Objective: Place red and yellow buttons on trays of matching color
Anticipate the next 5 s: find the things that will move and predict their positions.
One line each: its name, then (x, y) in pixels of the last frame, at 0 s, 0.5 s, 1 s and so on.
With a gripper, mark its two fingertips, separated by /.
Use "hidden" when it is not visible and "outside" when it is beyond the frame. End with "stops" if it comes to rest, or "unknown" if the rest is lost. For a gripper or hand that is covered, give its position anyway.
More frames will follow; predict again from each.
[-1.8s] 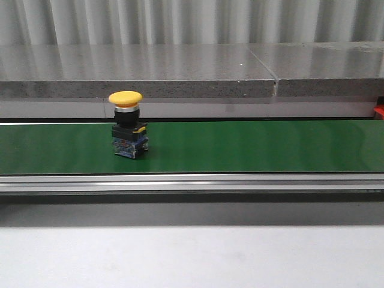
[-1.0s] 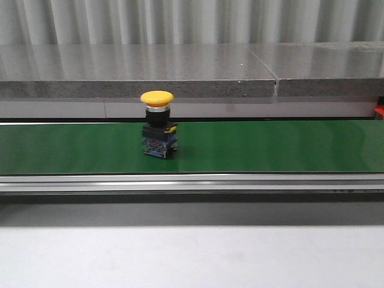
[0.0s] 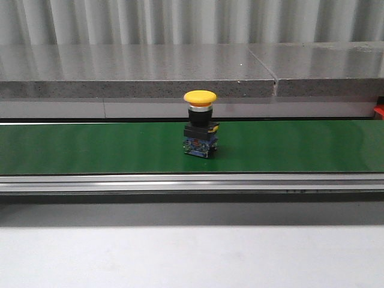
yellow push button: (201, 124) (218, 124) (239, 123) (259, 123) (280, 123) (300, 123) (331, 103) hidden hidden hidden hidden
robot's right gripper: outside outside outside (332, 73)/(357, 74) (276, 102)/(301, 96) (273, 108)/(287, 104) (303, 86)/(319, 85) outside stops

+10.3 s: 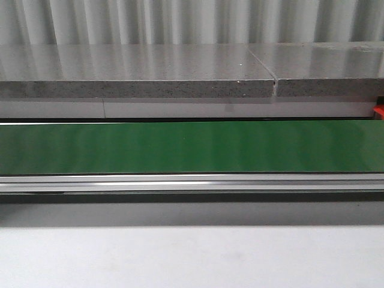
red push button: hidden hidden hidden hidden hidden hidden hidden (2, 127) (5, 123) (16, 121) (34, 120)

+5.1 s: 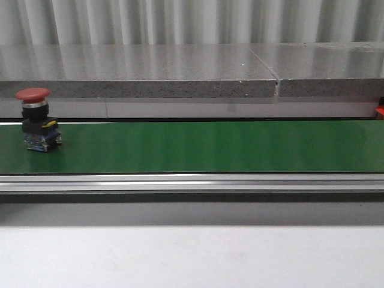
red push button: (38, 120) (58, 119) (76, 119) (95, 119) (113, 119) (130, 119) (149, 119) (166, 119) (184, 119) (203, 118) (221, 118)
yellow push button: hidden hidden hidden hidden hidden hidden hidden (2, 130) (10, 125) (25, 123) (42, 123)
robot's right gripper: outside outside outside outside outside outside outside outside outside outside (336, 54)/(373, 51)

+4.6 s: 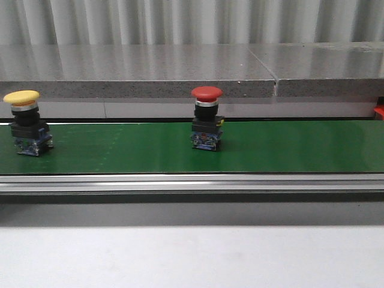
red push button: (207, 118) (224, 118) (243, 118) (274, 89) hidden hidden hidden hidden hidden hidden hidden
yellow push button: (29, 123) (46, 123) (65, 123) (83, 122) (102, 122) (121, 122) (140, 122) (159, 122) (179, 121) (196, 121) (216, 121)
robot's right gripper: outside (310, 68)/(344, 63) (236, 98)/(264, 90) (251, 93)/(267, 90) outside outside outside outside outside outside outside

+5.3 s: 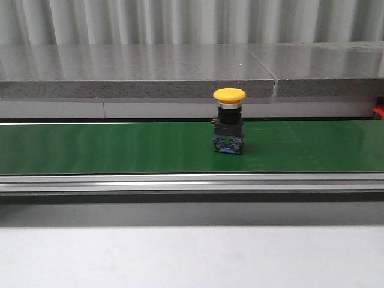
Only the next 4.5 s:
yellow push button: (229, 121) (248, 121) (267, 121) hidden hidden hidden hidden hidden hidden hidden
robot's right gripper: outside (305, 101)/(326, 95) (266, 120)/(290, 110) (266, 126)/(281, 122) (317, 65)/(335, 65) outside stops

